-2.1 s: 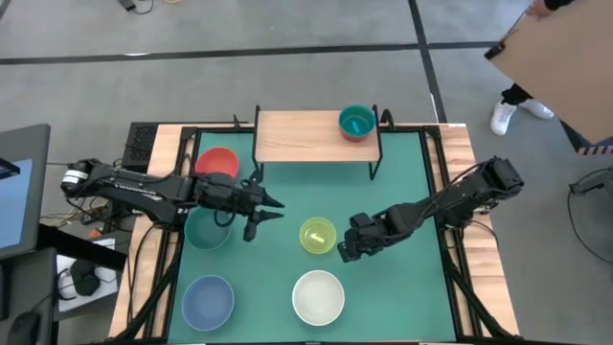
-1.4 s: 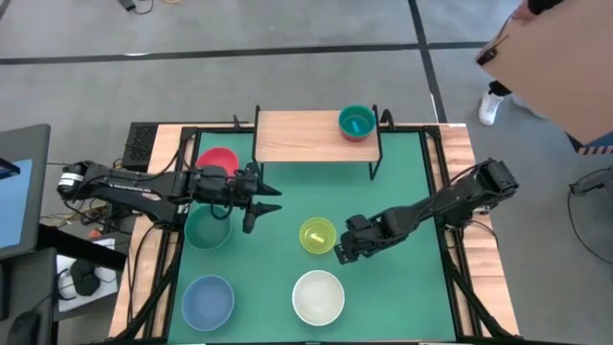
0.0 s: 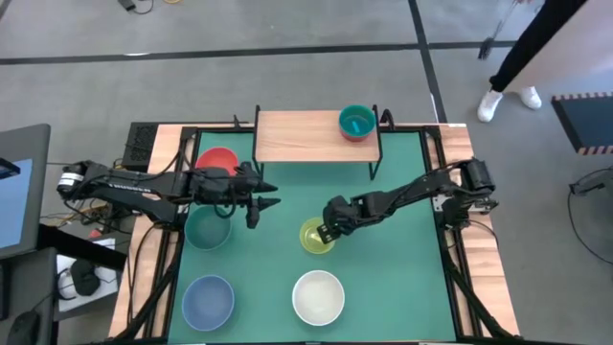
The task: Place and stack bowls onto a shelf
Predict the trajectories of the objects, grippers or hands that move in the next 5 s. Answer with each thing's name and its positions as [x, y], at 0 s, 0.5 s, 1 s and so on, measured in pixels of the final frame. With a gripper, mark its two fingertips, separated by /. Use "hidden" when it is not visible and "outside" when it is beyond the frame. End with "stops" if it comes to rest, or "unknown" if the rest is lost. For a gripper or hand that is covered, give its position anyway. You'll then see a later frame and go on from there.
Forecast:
yellow-green translucent bowl: [318, 235] [329, 190] [340, 145] [349, 119] [355, 121] stops
white bowl: [318, 298] [318, 298] [318, 298] [318, 298] [318, 298] [318, 298] [318, 298] [318, 298] [318, 298] [320, 277] [318, 247]
robot's left gripper: [279, 189]/[281, 199] [278, 189]/[280, 199] [277, 187]/[280, 197] [277, 186]/[280, 196] [277, 186]/[280, 195] [277, 186]/[280, 196] [277, 187]/[280, 196] [282, 192]/[283, 203] [280, 201]/[281, 211] [279, 201]/[280, 212] [288, 210]/[288, 220]
robot's right gripper: [327, 234]/[335, 231] [333, 215]/[334, 214] [349, 132]/[350, 132] [365, 117]/[366, 117] [369, 117]/[375, 119] [367, 125]/[375, 126] [352, 168]/[359, 165] [321, 249]/[323, 240] [322, 281]/[323, 272] [329, 271]/[329, 271] [329, 222]/[330, 221]

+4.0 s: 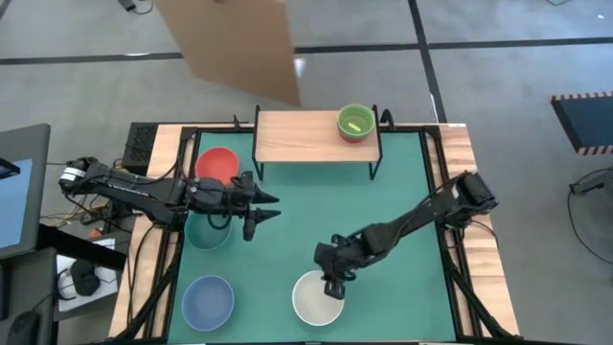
white bowl: [318, 298] [320, 277] [318, 247] [308, 208] [298, 170] [290, 138] [283, 131] [280, 127] [285, 128] stops
robot's left gripper: [280, 201]/[281, 211] [279, 201]/[280, 212] [288, 210]/[288, 220] [289, 188]/[295, 201] [295, 180]/[295, 180] [270, 111]/[270, 111] [266, 113]/[266, 113] [264, 112]/[268, 115] [268, 118]/[274, 124] [257, 105]/[262, 112] [231, 110]/[238, 115]
robot's right gripper: [322, 281]/[323, 272] [329, 271]/[329, 271] [329, 222]/[330, 221] [323, 195]/[323, 195] [317, 190]/[321, 185] [350, 181]/[361, 170] [357, 190]/[368, 182] [344, 190]/[355, 183] [342, 188]/[353, 181] [343, 181]/[354, 175] [341, 181]/[353, 175]

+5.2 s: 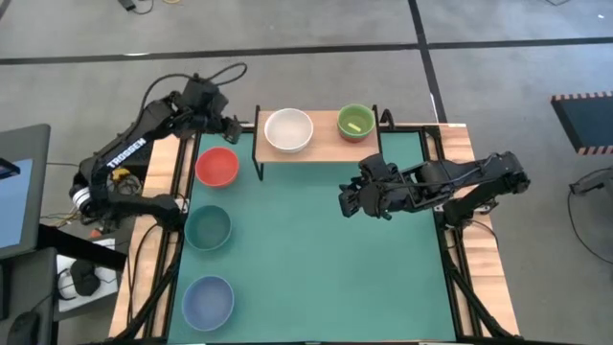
red bowl: [216, 167] [216, 167] [216, 166] [218, 166] [224, 165] [226, 155] [227, 130] [251, 112] [280, 118] [288, 127] [288, 128]
robot's left gripper: [227, 120]/[234, 124] [209, 143]/[217, 145] [209, 143]/[216, 145] [212, 148]/[218, 151] [216, 154]/[216, 155] [209, 144]/[209, 144] [204, 122]/[204, 122] [229, 94]/[229, 94] [260, 105]/[260, 105] [269, 111]/[271, 112] [238, 115]/[243, 120]

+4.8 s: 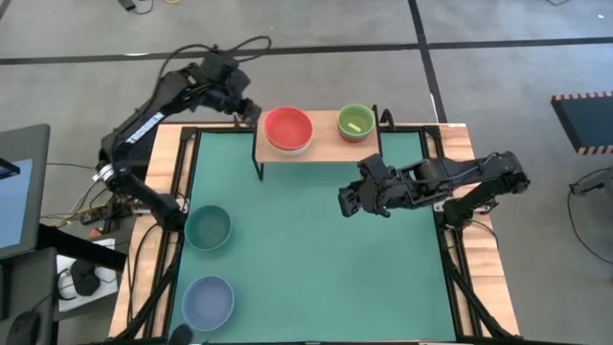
dark teal bowl: [208, 227] [208, 227] [208, 227] [208, 227] [208, 227] [228, 224] [226, 230] [229, 226] [231, 224] [248, 219] [266, 214]
robot's left gripper: [251, 106]/[256, 109] [223, 145]/[228, 151] [215, 189]/[218, 195] [209, 188]/[212, 194] [203, 188]/[207, 194] [202, 188]/[206, 194] [202, 190]/[206, 196] [194, 206]/[198, 212] [206, 208]/[210, 213] [208, 214]/[212, 218] [219, 182]/[223, 188]
robot's right gripper: [340, 190]/[351, 184] [330, 187]/[341, 183] [286, 203]/[295, 200] [248, 218]/[257, 214] [227, 223]/[235, 220] [243, 225]/[249, 222] [240, 229]/[244, 227] [237, 228]/[247, 222] [246, 220]/[257, 214] [248, 225]/[256, 221] [279, 208]/[280, 207]

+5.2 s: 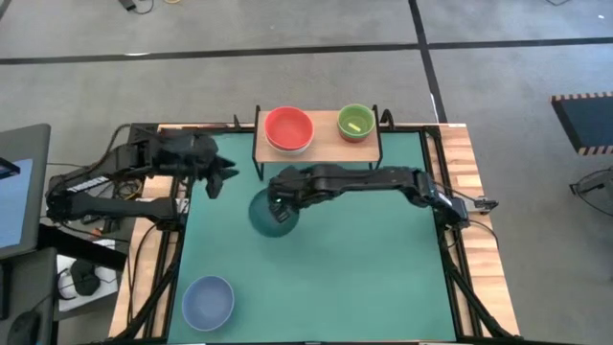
dark teal bowl: [273, 212] [284, 210] [293, 208] [295, 208] [297, 207] [295, 203] [287, 162] [281, 115] [284, 127] stops
robot's left gripper: [236, 165]/[239, 172] [271, 165]/[273, 172] [282, 178]/[283, 187] [280, 169]/[281, 178] [283, 180]/[283, 189] [286, 185]/[286, 186] [280, 144]/[280, 144] [268, 97]/[268, 97] [272, 108]/[272, 109] [257, 103]/[265, 109] [237, 164]/[240, 173]
robot's right gripper: [294, 198]/[295, 198] [314, 190]/[315, 189] [317, 192]/[317, 191] [318, 185]/[319, 184] [316, 185]/[317, 184] [316, 189]/[317, 188] [319, 173]/[329, 166] [333, 150]/[348, 141] [333, 151]/[348, 142] [331, 152]/[345, 144] [308, 189]/[318, 177]

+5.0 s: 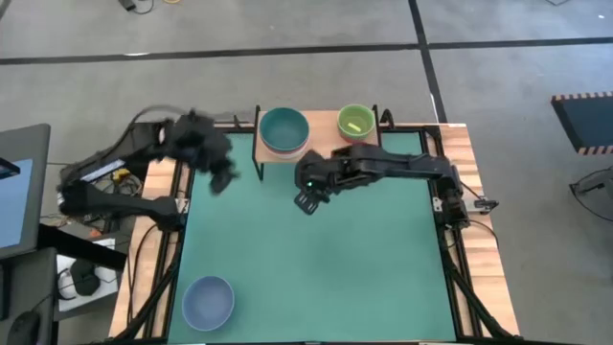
blue bowl: [208, 303] [208, 303] [208, 303] [208, 303] [229, 270] [250, 237] [267, 143] [276, 124] [284, 127] stops
robot's left gripper: [237, 164]/[240, 173] [209, 244]/[206, 250] [211, 255]/[209, 263] [210, 274]/[207, 282] [208, 277]/[208, 278] [241, 232]/[241, 232] [251, 110]/[251, 110] [264, 104]/[264, 104] [265, 106]/[271, 112] [271, 92]/[275, 102] [262, 134]/[262, 145]
robot's right gripper: [308, 189]/[318, 177] [300, 186]/[310, 175] [301, 185]/[310, 174] [300, 186]/[310, 175] [300, 188]/[311, 178] [319, 183]/[330, 172] [329, 178]/[342, 170] [328, 189]/[342, 181] [329, 184]/[342, 176] [334, 185]/[343, 177] [321, 205]/[322, 202]

